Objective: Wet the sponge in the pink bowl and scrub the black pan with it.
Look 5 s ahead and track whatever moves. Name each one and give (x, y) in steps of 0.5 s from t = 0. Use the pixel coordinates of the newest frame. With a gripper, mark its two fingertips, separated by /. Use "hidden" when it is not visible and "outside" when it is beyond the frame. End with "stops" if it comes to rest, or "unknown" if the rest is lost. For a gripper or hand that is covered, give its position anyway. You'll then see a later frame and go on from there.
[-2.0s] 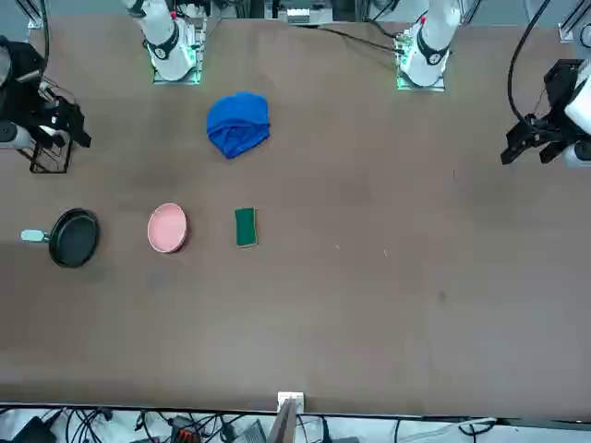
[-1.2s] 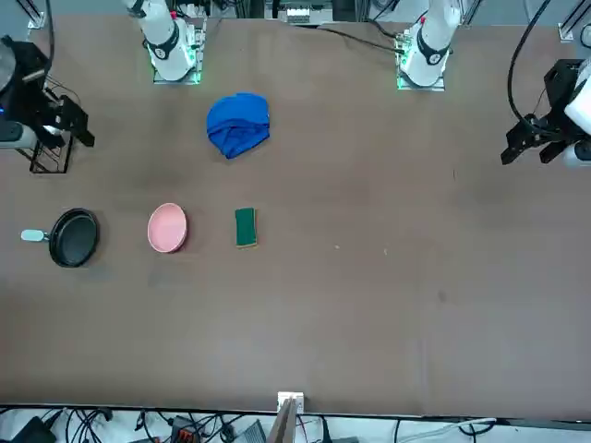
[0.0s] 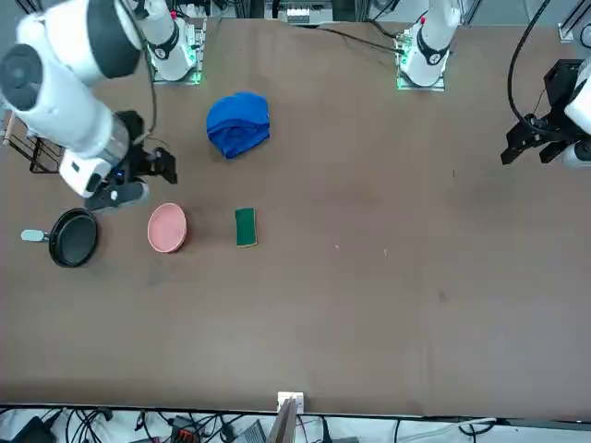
left gripper: (175, 183)/(141, 185) (212, 197)/(184, 198) (234, 205)/(209, 207) (251, 213)/(228, 216) (254, 219)/(231, 222) (257, 225)/(235, 228) (258, 227)/(236, 230) (258, 227)/(236, 230) (258, 227)/(236, 230) (255, 227)/(239, 229) (249, 232)/(235, 233)

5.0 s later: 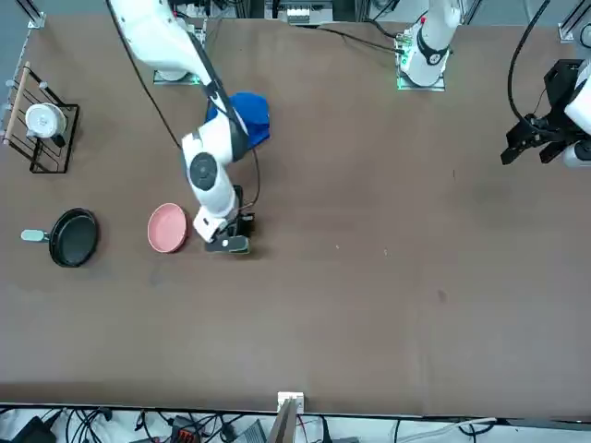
green and yellow sponge: (241, 233) (198, 233) (163, 229) stops
left gripper: (249, 232)/(235, 233) (207, 232)/(191, 232) (173, 228)/(156, 228) stops

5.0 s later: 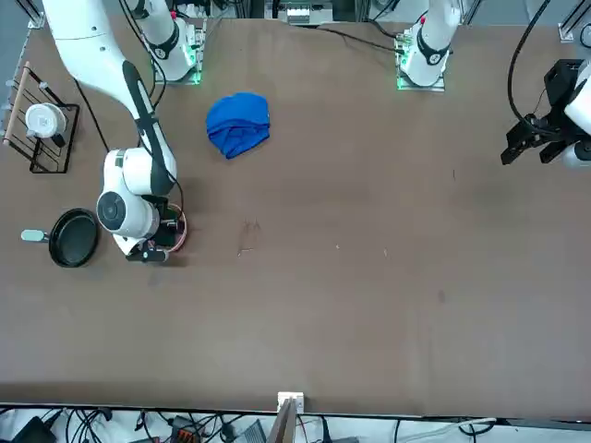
green and yellow sponge: (166, 227) (165, 226) (157, 223) (138, 218) (104, 217) (69, 218) (62, 226) (65, 235) (69, 239) (75, 235) (70, 229)
left gripper: (175, 225)/(159, 226) (174, 224)/(157, 224) (168, 220)/(150, 221) (150, 216)/(130, 217) (117, 216)/(96, 217) (81, 218)/(60, 218) (74, 224)/(53, 225) (76, 233)/(56, 234) (80, 237)/(60, 238) (85, 232)/(66, 234) (81, 226)/(60, 229)

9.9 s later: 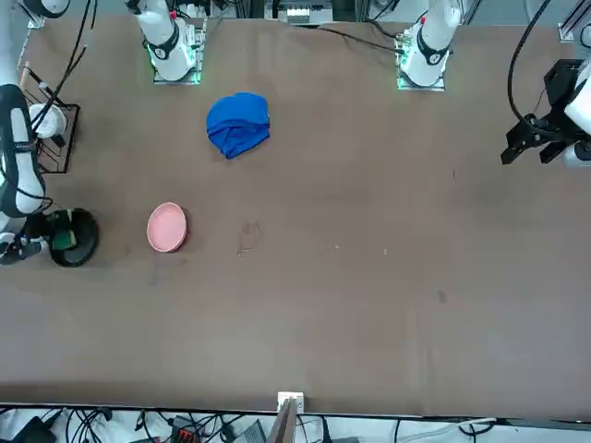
green and yellow sponge: (63, 230) (68, 229) (74, 228) (76, 228) (67, 228) (61, 236) (74, 242) (108, 245) (165, 240) (207, 235) (235, 230)
left gripper: (74, 226)/(54, 231) (80, 225)/(59, 230) (85, 225)/(65, 230) (88, 224)/(67, 229) (78, 224)/(58, 229) (74, 233)/(51, 237) (91, 240)/(65, 243) (125, 243)/(100, 244) (179, 239)/(157, 239) (218, 233)/(199, 234) (245, 228)/(228, 229)

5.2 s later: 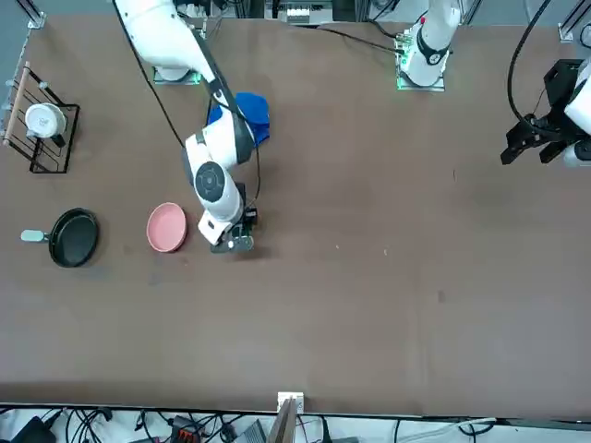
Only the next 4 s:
left gripper: (251, 227)/(235, 228) (253, 228)/(237, 229) (256, 228)/(236, 229) (259, 231)/(236, 232) (253, 239)/(228, 239) (223, 247)/(194, 245) (169, 241)/(137, 238) (123, 225)/(87, 222) (94, 197)/(56, 197)

